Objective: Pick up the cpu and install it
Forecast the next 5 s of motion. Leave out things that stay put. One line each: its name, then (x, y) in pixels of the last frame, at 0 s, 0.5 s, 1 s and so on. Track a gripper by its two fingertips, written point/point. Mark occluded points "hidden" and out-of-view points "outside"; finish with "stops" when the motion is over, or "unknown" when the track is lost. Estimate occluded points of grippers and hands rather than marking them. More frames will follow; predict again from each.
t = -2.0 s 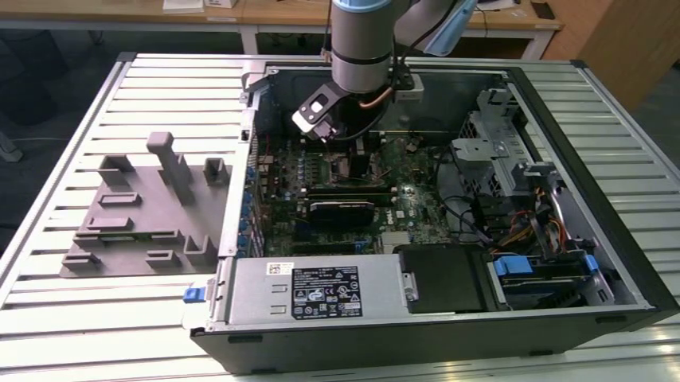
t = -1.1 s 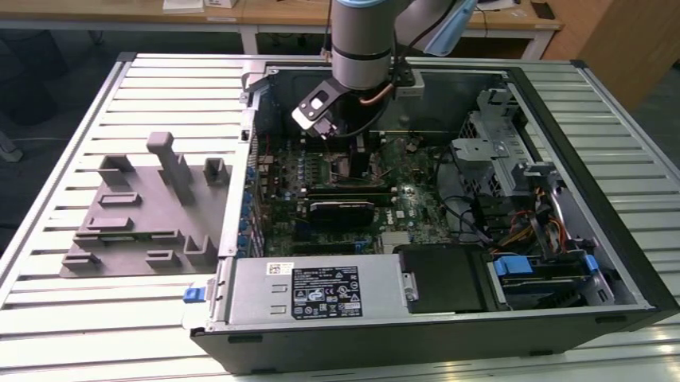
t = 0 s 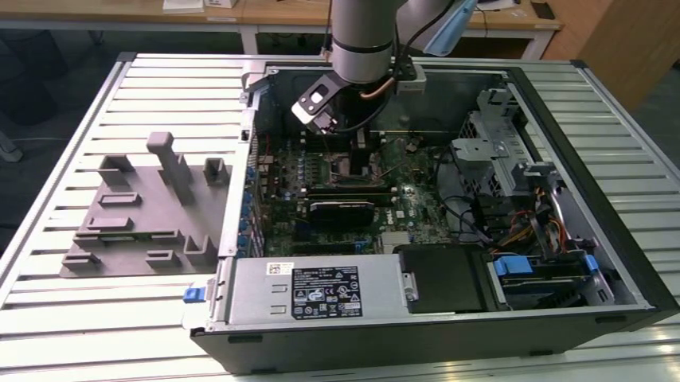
gripper: (356, 174)/(353, 153) (355, 171)/(354, 158) (355, 167)/(354, 162) (354, 165)/(354, 165) (357, 165)/(357, 164) (358, 161)/(358, 161) (359, 154)/(359, 154) (360, 149)/(360, 149) stops

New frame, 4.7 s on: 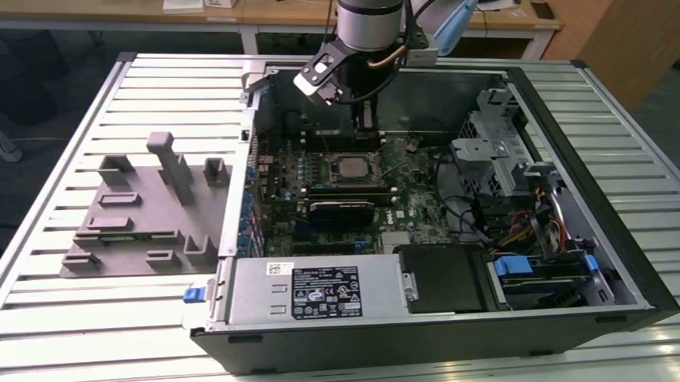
gripper: (360, 146)/(360, 146) (360, 146)/(360, 146) (361, 143)/(361, 143) (361, 141)/(361, 141) (361, 141)/(361, 141) (365, 141)/(365, 141) (371, 141)/(371, 141) (378, 141)/(378, 140) (387, 141)/(387, 140) (396, 141)/(396, 140) (405, 141)/(405, 140)

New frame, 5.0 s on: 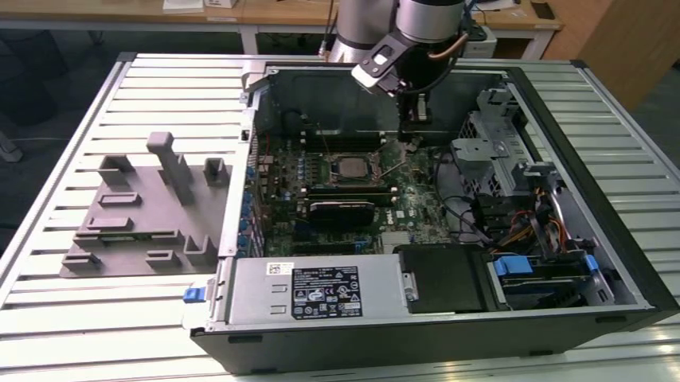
metal CPU socket cover plate: (392, 158) (392, 158) (392, 158) (392, 158) (392, 158) (392, 158) (391, 157) (390, 156) (385, 154) (379, 153) (370, 154)
gripper: (405, 141)/(405, 140) (413, 141)/(412, 140) (415, 142)/(415, 142) (415, 146)/(415, 146) (416, 149)/(416, 149) (415, 152)/(415, 152) (413, 152)/(413, 152) (407, 152)/(407, 152) (401, 152)/(400, 151) (392, 151)/(392, 151) (386, 151)/(385, 151)

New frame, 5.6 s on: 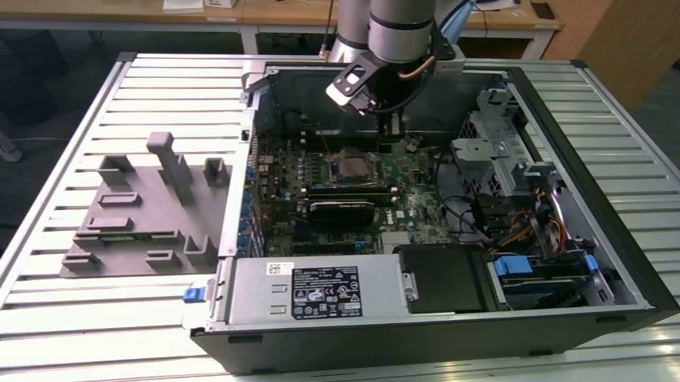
gripper: (384, 151)/(384, 151) (384, 151)/(384, 151) (380, 151)/(380, 151) (371, 152)/(371, 152) (366, 153)/(366, 153) (361, 156)/(361, 155) stops

